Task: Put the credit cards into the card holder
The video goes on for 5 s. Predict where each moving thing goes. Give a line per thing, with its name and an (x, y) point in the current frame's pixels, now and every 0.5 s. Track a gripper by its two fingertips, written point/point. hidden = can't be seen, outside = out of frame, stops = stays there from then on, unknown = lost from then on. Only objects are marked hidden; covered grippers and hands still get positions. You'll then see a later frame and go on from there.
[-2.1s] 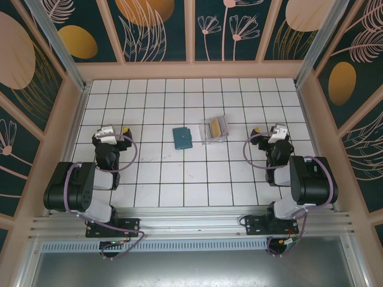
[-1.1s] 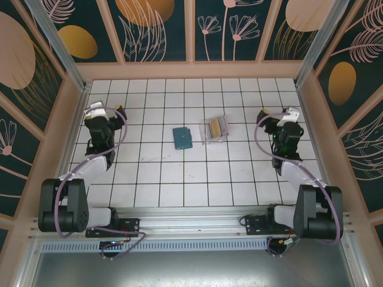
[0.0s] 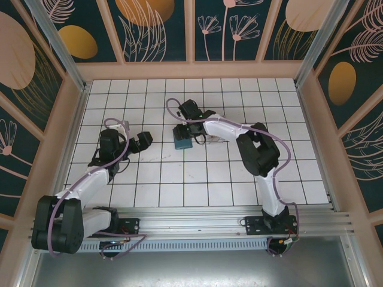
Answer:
teal card holder wallet: (183, 138) (182, 138) (181, 137) (180, 137) (178, 135) (176, 135) (175, 135) (176, 133) (177, 126) (179, 127) (183, 137)
robot's left gripper: (135, 140)/(150, 135) (137, 144)/(151, 139) (138, 143)/(153, 138) (151, 144)/(161, 138) (160, 140)/(166, 132) (168, 134)/(171, 129) (170, 133)/(170, 132) (170, 133)/(171, 133) (172, 125)/(172, 125) (173, 124)/(173, 124) (169, 141)/(173, 135)
robot's right gripper: (178, 135)/(187, 133) (178, 136)/(185, 134) (183, 133)/(183, 133) (181, 132)/(181, 132) (179, 127)/(179, 127) (176, 128)/(176, 128) (181, 128)/(181, 128) (191, 126)/(191, 126) (192, 125)/(197, 128) (188, 122)/(190, 124) (188, 134)/(189, 134)

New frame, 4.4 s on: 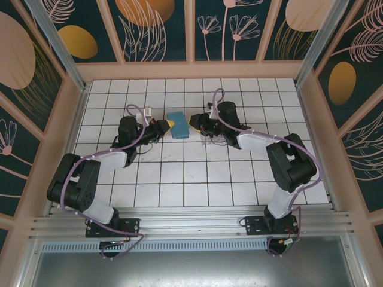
teal card holder wallet: (178, 125) (182, 135) (186, 145) (192, 151) (197, 155) (203, 159) (203, 160) (203, 160) (202, 158) (198, 157) (196, 163)
robot's left gripper: (172, 124)/(173, 124) (170, 134)/(172, 131) (167, 150)/(174, 143) (167, 151)/(173, 145) (168, 150)/(174, 145) (175, 155)/(181, 150) (185, 151)/(192, 147) (190, 156)/(197, 152) (191, 155)/(193, 155) (187, 153)/(189, 152) (183, 161)/(187, 159)
robot's right gripper: (188, 122)/(191, 125) (188, 130)/(189, 130) (192, 139)/(192, 139) (204, 143)/(205, 143) (212, 154)/(212, 155) (222, 165)/(223, 165) (222, 161)/(223, 162) (223, 161)/(223, 161) (226, 155)/(230, 157) (205, 156)/(210, 157) (203, 161)/(209, 163)

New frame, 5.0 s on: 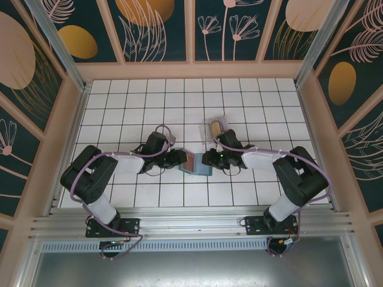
clear plastic box of cards: (214, 130) (214, 130) (214, 130) (214, 130) (208, 130) (204, 129) stops
white credit card with black stripe: (222, 126) (222, 126) (222, 126) (222, 126) (213, 123) (207, 120) stops
robot's left gripper: (183, 161)/(187, 159) (175, 154)/(185, 151) (187, 122)/(198, 120) (200, 111)/(209, 108) (196, 126)/(205, 122) (185, 127)/(194, 124) (182, 130)/(192, 128) (183, 133)/(193, 131) stops
robot's right gripper: (203, 161)/(209, 163) (206, 156)/(211, 158) (228, 133)/(233, 136) (228, 133)/(232, 137) (222, 128)/(226, 132) (212, 123)/(217, 126) (210, 110)/(219, 110) (203, 118)/(213, 116) (204, 120)/(214, 118) (205, 118)/(215, 116) (207, 116)/(214, 114)

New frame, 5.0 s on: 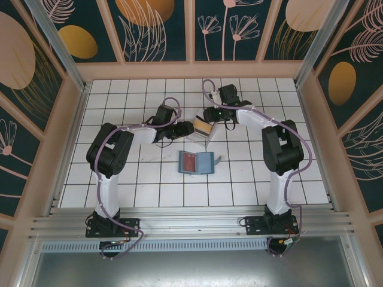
white credit card with black stripe: (205, 117) (206, 116) (207, 115) (205, 117) (205, 117) (205, 116) (206, 115) (209, 113) (211, 113) (214, 114) (211, 132)
robot's left gripper: (184, 133)/(193, 130) (184, 133)/(193, 130) (184, 133)/(193, 130) (184, 133)/(193, 130) (184, 133)/(193, 130) (184, 133)/(193, 130) (184, 133)/(193, 130) (184, 133)/(193, 130) (184, 133)/(193, 130) (183, 133)/(191, 130) (171, 150)/(179, 147)
robot's right gripper: (207, 116)/(214, 114) (209, 113)/(212, 113) (209, 113)/(211, 112) (212, 116)/(213, 115) (206, 112)/(214, 110) (206, 113)/(208, 112) (206, 112)/(208, 111) (210, 111)/(211, 111) (209, 110)/(210, 110) (215, 106)/(215, 106) (214, 129)/(214, 129)

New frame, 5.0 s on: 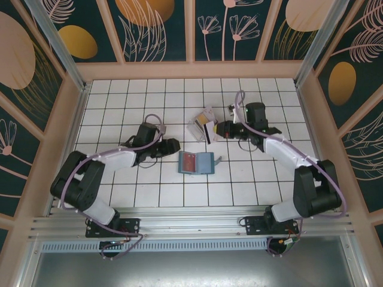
white credit card with black stripe: (211, 132) (203, 160) (203, 161) (201, 162) (201, 160) (199, 160) (198, 159) (198, 159) (197, 160) (195, 160) (193, 160)
robot's left gripper: (171, 149)/(180, 146) (173, 164)/(179, 162) (176, 166)/(180, 164) stops
robot's right gripper: (214, 129)/(214, 129) (207, 156)/(207, 156) (206, 158)/(206, 158) (204, 159)/(204, 159) (204, 153)/(204, 153) (202, 156)/(203, 156) (201, 155)/(201, 155) stops

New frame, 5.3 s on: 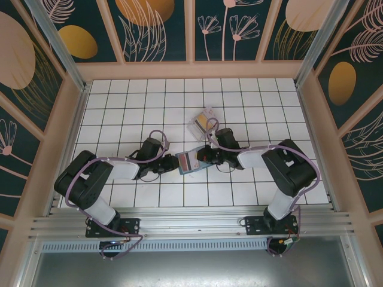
teal card holder wallet: (194, 160) (194, 160) (193, 160) (194, 160) (195, 160) (195, 160) (195, 161) (194, 160) (194, 160) (194, 163) (186, 164)
white credit card with black stripe: (192, 160) (190, 161) (188, 161) (187, 161) (187, 161) (187, 162) (187, 162) (187, 162) (187, 162) (190, 169) (186, 169)
robot's left gripper: (177, 165)/(180, 164) (177, 165)/(180, 164) (177, 165)/(180, 164) (173, 164)/(176, 163) (176, 145)/(178, 145) (176, 154)/(176, 154) (175, 156)/(176, 156) (180, 139)/(181, 139) (183, 146)/(185, 146) (179, 161)/(181, 160) (173, 173)/(176, 172)
robot's right gripper: (196, 157)/(196, 157) (190, 156)/(190, 156) (189, 156)/(189, 156) (192, 155)/(196, 155) (198, 156)/(199, 156) (194, 156)/(195, 156) (188, 156)/(189, 156) (203, 154)/(203, 154) (214, 167)/(215, 167) (211, 165)/(212, 165) (197, 161)/(198, 161)

